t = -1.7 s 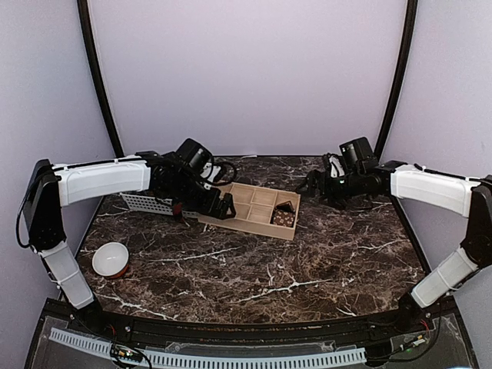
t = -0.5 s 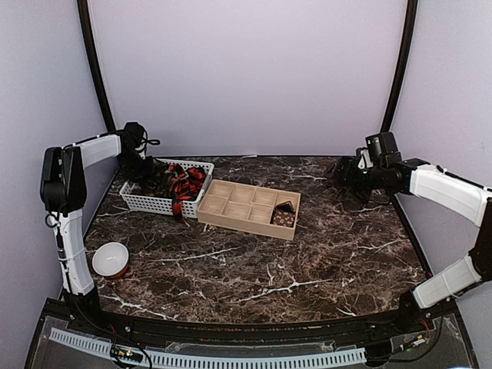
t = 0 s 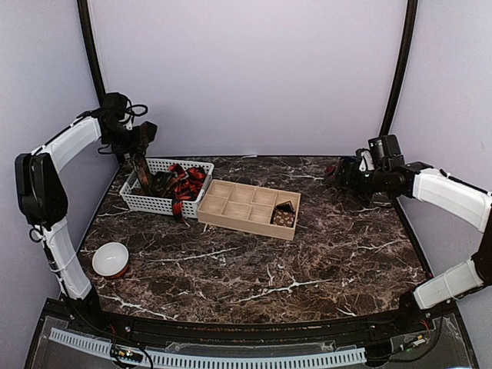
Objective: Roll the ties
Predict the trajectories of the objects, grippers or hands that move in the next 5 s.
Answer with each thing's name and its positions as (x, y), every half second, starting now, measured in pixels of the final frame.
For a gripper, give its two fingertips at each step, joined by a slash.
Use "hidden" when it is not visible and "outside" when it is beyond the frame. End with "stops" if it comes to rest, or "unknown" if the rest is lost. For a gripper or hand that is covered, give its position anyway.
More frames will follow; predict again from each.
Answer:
brown and green patterned tie: (145, 168) (152, 141) (159, 115) (195, 146) (252, 195) (309, 244) (326, 260) (325, 261) (299, 258) (272, 253) (286, 251)
left gripper: (141, 141)/(145, 135) (136, 84)/(137, 78) (131, 26)/(129, 20) (157, 66)/(157, 61) (196, 151)/(200, 146) (236, 237)/(242, 232) (240, 263)/(248, 259) (224, 263)/(232, 259) (193, 258)/(203, 254) (166, 250)/(175, 247) (169, 247)/(179, 244)
right gripper: (327, 178)/(338, 189) (324, 172)/(336, 187) (321, 166)/(334, 185) (324, 179)/(338, 198) (329, 205)/(345, 220) (334, 230)/(353, 242) (329, 241)/(346, 249) (328, 247)/(337, 248) (330, 246)/(339, 249) (326, 244)/(335, 250) (323, 229)/(335, 239)

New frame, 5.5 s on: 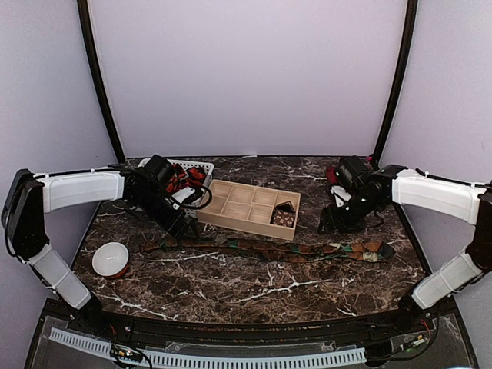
brown and green patterned tie: (286, 251) (286, 251) (286, 251) (286, 251) (286, 251) (289, 250) (291, 249) (291, 249) (297, 253) (304, 257) (306, 258)
left gripper: (184, 240)/(198, 234) (194, 242)/(207, 238) (201, 243)/(213, 240) (208, 245)/(220, 243) (206, 246)/(218, 244) (202, 247)/(215, 243) (197, 255)/(210, 251) (208, 258)/(221, 255) (215, 271)/(229, 268) (212, 276)/(225, 272) (208, 276)/(222, 272)
right gripper: (320, 231)/(338, 233) (323, 243)/(341, 246) (326, 245)/(342, 251) (329, 248)/(343, 254) (336, 250)/(348, 253) (358, 245)/(371, 248) (359, 248)/(371, 251) (360, 247)/(372, 249) (364, 246)/(376, 249) (370, 245)/(382, 248) (350, 241)/(363, 246)

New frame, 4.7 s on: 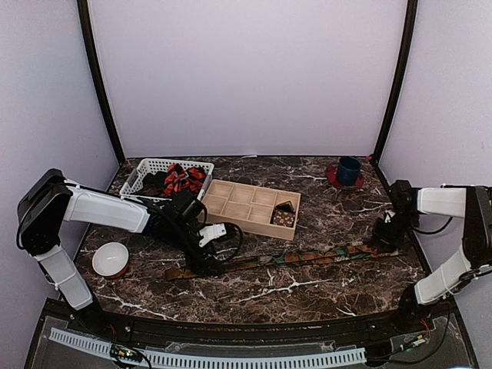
brown and green patterned tie: (306, 258) (306, 258) (306, 258) (329, 258) (335, 258) (335, 259) (335, 260) (333, 263) (332, 264) (339, 263) (348, 261)
left gripper: (208, 276)/(222, 272) (208, 276)/(222, 272) (207, 266)/(222, 261) (204, 242)/(221, 228) (205, 256)/(224, 245) (216, 268)/(233, 261) (230, 276)/(244, 271) (232, 284)/(246, 281) (222, 285)/(239, 282) (231, 282)/(246, 279) (246, 279)/(260, 275)
right gripper: (372, 244)/(384, 248) (335, 238)/(348, 245) (315, 242)/(331, 248) (341, 246)/(357, 252) (328, 233)/(346, 239) (319, 232)/(337, 238) (316, 236)/(333, 243) (315, 242)/(332, 247) (312, 247)/(329, 252) (321, 250)/(339, 255) (336, 254)/(353, 257)

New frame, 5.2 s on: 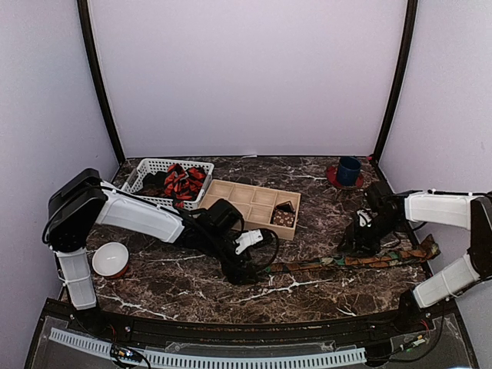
left gripper: (243, 284)/(258, 279) (224, 251)/(248, 239) (234, 267)/(257, 263) (246, 274)/(268, 268) (250, 268)/(271, 262) (263, 252)/(282, 247) (271, 261)/(289, 255) (286, 264)/(308, 258) (293, 266)/(312, 262) (269, 249)/(290, 240) (222, 228)/(243, 210)
right gripper: (338, 251)/(355, 255) (321, 206)/(343, 219) (328, 182)/(341, 206) (330, 188)/(347, 215) (331, 191)/(347, 218) (329, 192)/(347, 218) (328, 200)/(344, 222) (328, 203)/(344, 224) (329, 208)/(344, 228) (314, 221)/(326, 242) (289, 235)/(298, 254)

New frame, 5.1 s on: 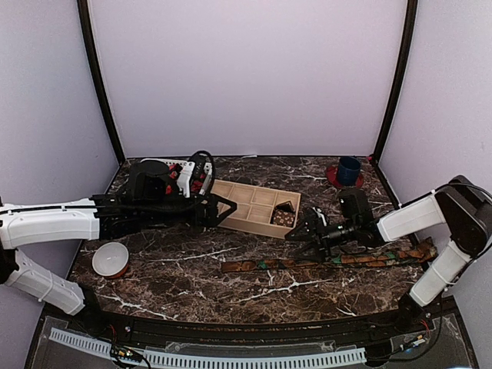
brown and green patterned tie: (344, 261) (344, 261) (345, 260) (346, 260) (346, 260) (346, 261) (346, 262) (346, 264) (344, 271) stops
left gripper: (216, 225)/(237, 206) (208, 229)/(225, 216) (220, 247)/(236, 238) (231, 266)/(247, 259) (238, 281)/(254, 277) (231, 284)/(247, 280) (244, 285)/(260, 281) (245, 283)/(260, 279) (239, 281)/(258, 275) (216, 269)/(242, 258) (197, 293)/(219, 285)
right gripper: (285, 237)/(294, 256) (287, 250)/(297, 267) (289, 241)/(300, 258) (292, 232)/(303, 250) (294, 226)/(306, 243) (293, 227)/(307, 242) (301, 238)/(318, 246) (311, 256)/(326, 260) (314, 241)/(329, 246) (302, 195)/(318, 206) (266, 234)/(284, 243)

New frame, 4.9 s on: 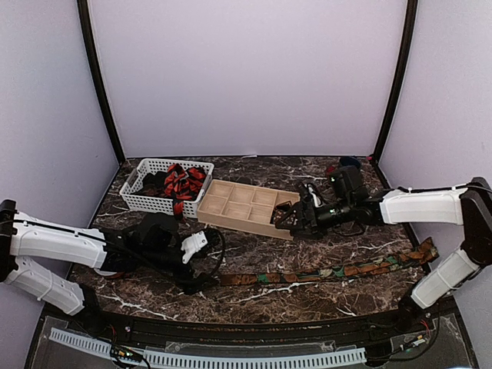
left gripper: (196, 291)/(218, 282) (201, 299)/(222, 293) (202, 299)/(223, 293) (203, 298)/(224, 293) (203, 298)/(224, 292) (205, 300)/(225, 293) (206, 299)/(227, 293) (210, 291)/(226, 286) (241, 280)/(250, 273) (248, 278)/(257, 271) (253, 282)/(262, 275)
right gripper: (275, 224)/(293, 234) (242, 260)/(259, 267) (240, 253)/(259, 257) (241, 250)/(258, 253) (243, 260)/(256, 265) (247, 277)/(258, 278) (253, 279)/(264, 280) (253, 280)/(264, 280) (254, 280)/(264, 279) (262, 269)/(273, 273) (267, 262)/(279, 270)

